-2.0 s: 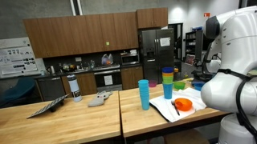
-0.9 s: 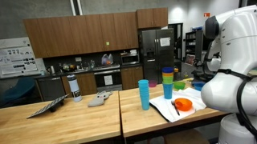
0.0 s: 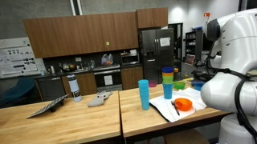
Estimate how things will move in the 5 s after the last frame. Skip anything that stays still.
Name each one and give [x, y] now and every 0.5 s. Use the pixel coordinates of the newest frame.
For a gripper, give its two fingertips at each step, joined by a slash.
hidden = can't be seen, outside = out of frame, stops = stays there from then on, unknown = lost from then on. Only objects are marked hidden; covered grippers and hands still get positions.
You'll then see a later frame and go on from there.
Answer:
gripper: [230, 93]/[218, 90] [228, 94]/[222, 93] [224, 94]/[224, 94] [222, 93]/[222, 93] [224, 93]/[220, 92] [228, 86]/[218, 85] [226, 82]/[213, 81] [232, 87]/[219, 87] [248, 83]/[232, 83] [247, 85]/[231, 85] [238, 87]/[223, 86]

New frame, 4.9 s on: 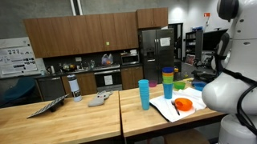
gripper: [240, 87]/[225, 86] [230, 95]/[216, 92] [230, 96]/[215, 94] [236, 97]/[221, 95] [252, 97]/[234, 96] [253, 98]/[242, 98] [243, 96]/[242, 96] [238, 98]/[238, 98] [241, 95]/[241, 95] [239, 89]/[239, 89] [236, 96]/[236, 96]

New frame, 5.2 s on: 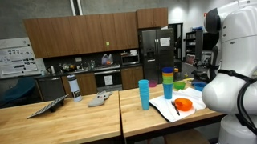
gripper: [232, 100]/[232, 100] [236, 98]/[236, 98] [240, 92]/[240, 92] [246, 97]/[245, 97] outside outside [255, 90]/[255, 90] [246, 89]/[246, 89] [240, 90]/[240, 90] [238, 91]/[238, 91] [233, 88]/[233, 88]

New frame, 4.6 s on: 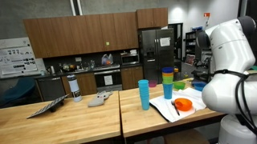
gripper: [237, 91]/[237, 91] [231, 86]/[231, 86] [223, 81]/[223, 81] [219, 83]/[219, 83] [221, 84]/[221, 84] [225, 86]/[222, 85] [227, 86]/[220, 85] [233, 83]/[219, 82] [230, 82]/[217, 81] [229, 82]/[216, 82] [230, 83]/[217, 83]

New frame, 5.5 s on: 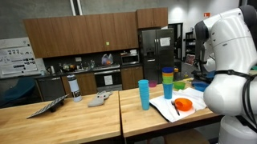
light blue plastic cup: hidden hidden hidden hidden hidden hidden hidden [215, 71] [205, 70] [202, 70] [202, 70]
gripper: [228, 84]/[215, 84] [227, 85]/[214, 85] [226, 85]/[218, 85] [224, 84]/[220, 84] [224, 83]/[221, 83] [228, 79]/[226, 79] [230, 73]/[229, 73] [221, 66]/[220, 66] [208, 65]/[207, 65] stops

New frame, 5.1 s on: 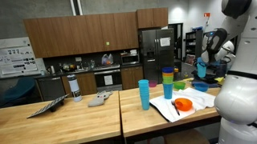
light blue plastic cup: [202, 70] [202, 70] [200, 70] [186, 70] [170, 68] [168, 68] [159, 67] [154, 64] [152, 63] [149, 65] [147, 67]
gripper: [207, 66]/[206, 66] [207, 66]/[206, 66] [207, 66]/[206, 66] [188, 66]/[187, 66] [174, 63]/[173, 63] [173, 64]/[172, 64] [162, 63]/[162, 63] [157, 59]/[157, 59] [156, 58]/[156, 58] [152, 65]/[152, 65] [152, 64]/[151, 64]

